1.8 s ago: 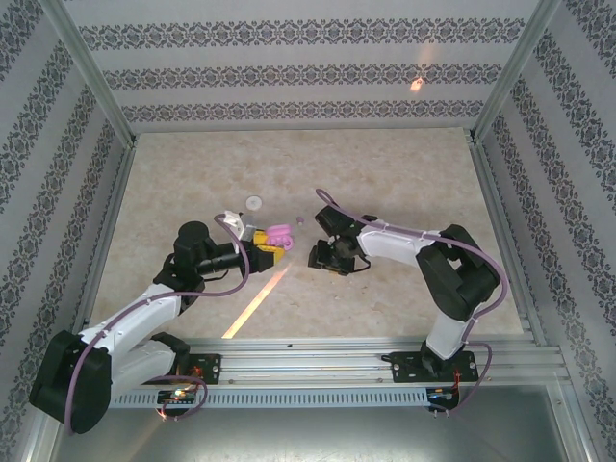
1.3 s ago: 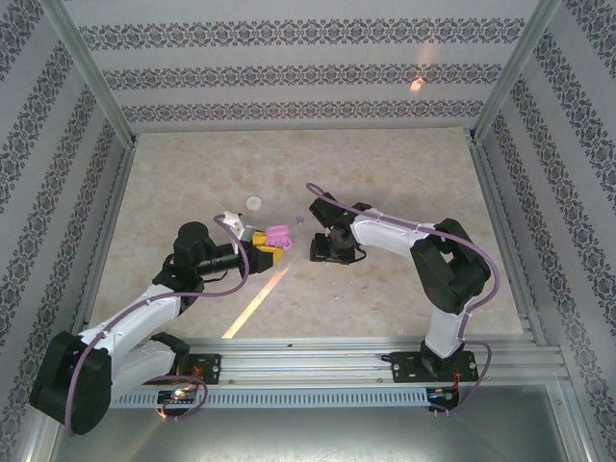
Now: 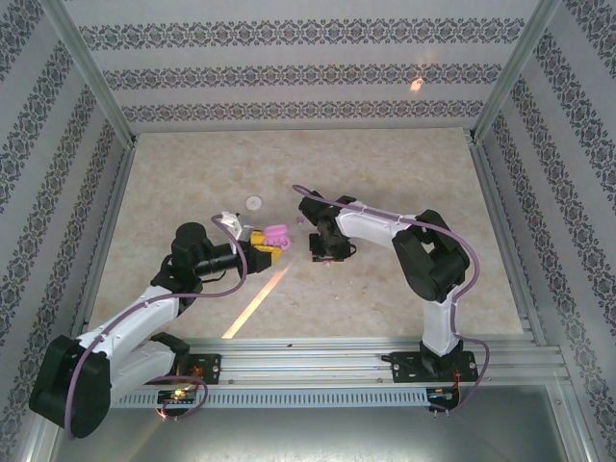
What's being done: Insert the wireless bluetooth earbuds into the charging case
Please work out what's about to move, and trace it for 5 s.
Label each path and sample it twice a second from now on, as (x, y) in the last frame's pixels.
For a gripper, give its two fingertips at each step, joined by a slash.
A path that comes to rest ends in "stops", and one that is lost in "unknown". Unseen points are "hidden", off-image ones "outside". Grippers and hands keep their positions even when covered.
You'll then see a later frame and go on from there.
small purple earbud: (328, 263) (328, 263) hidden hidden hidden hidden hidden hidden hidden hidden (275, 232)
robot's right gripper: (321, 260)/(330, 260) (323, 260)/(327, 259) (322, 246)/(325, 246) (295, 241)/(297, 241) (284, 240)/(286, 240) (279, 232)/(281, 232) (272, 231)/(273, 231) (272, 233)/(275, 233) (272, 233)/(283, 232) (275, 231)/(286, 231) (305, 199)/(316, 199)

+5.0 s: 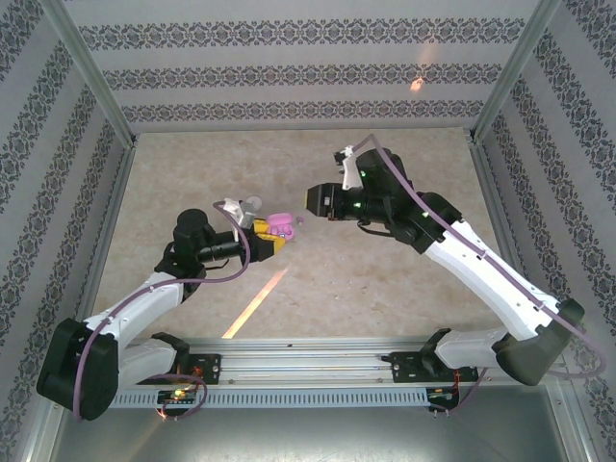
robot's right gripper: (306, 198)/(317, 199) (301, 211)/(312, 212) (287, 206)/(299, 205) (289, 215)/(300, 213) (291, 218)/(302, 216) (295, 221)/(303, 219) (300, 225)/(305, 224) (317, 224)/(322, 222) (306, 223)/(311, 221) (296, 220)/(300, 218) (293, 226)/(298, 223)

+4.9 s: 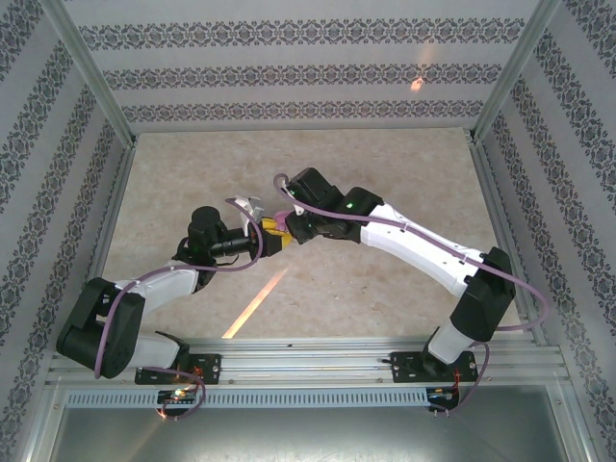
purple earbud charging case: (286, 222) (286, 222) (287, 222) (289, 222) (295, 221) (297, 220) (296, 215) (293, 210) (291, 215) (291, 229) (280, 241)
robot's left gripper: (286, 227)/(290, 234) (286, 228)/(290, 235) (286, 228)/(290, 235) (288, 226)/(291, 234) (294, 225)/(297, 233) (296, 220)/(300, 228) (298, 212)/(301, 219) (295, 210)/(300, 218) (291, 212)/(299, 226) (244, 209)/(267, 226) (206, 225)/(235, 233)
robot's right gripper: (294, 225)/(298, 223) (290, 228)/(298, 223) (288, 227)/(299, 221) (313, 195)/(328, 194) (303, 205)/(319, 211) (298, 209)/(311, 219) (295, 208)/(302, 218) (294, 207)/(298, 215) (296, 208)/(298, 213) (303, 216)/(307, 220) (264, 247)/(269, 249)

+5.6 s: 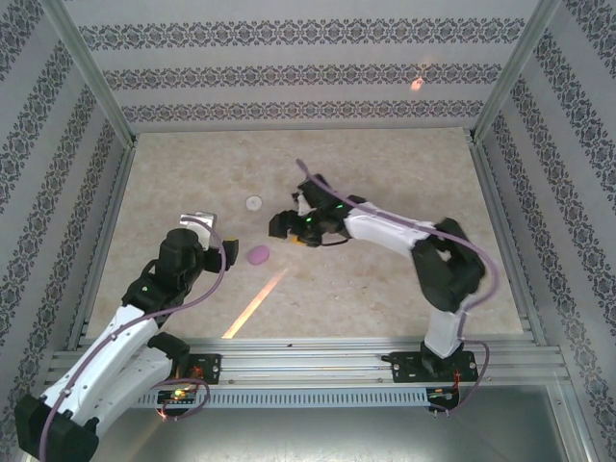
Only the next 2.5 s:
robot's left gripper: (197, 232)/(231, 239) (172, 209)/(208, 209) (177, 220)/(212, 224) (178, 213)/(212, 217) (186, 216)/(218, 218) (183, 213)/(216, 214)
robot's right gripper: (272, 234)/(292, 241) (384, 219)/(418, 224) (412, 224)/(446, 230) (409, 217)/(442, 222) (401, 208)/(433, 210) (401, 207)/(433, 208)

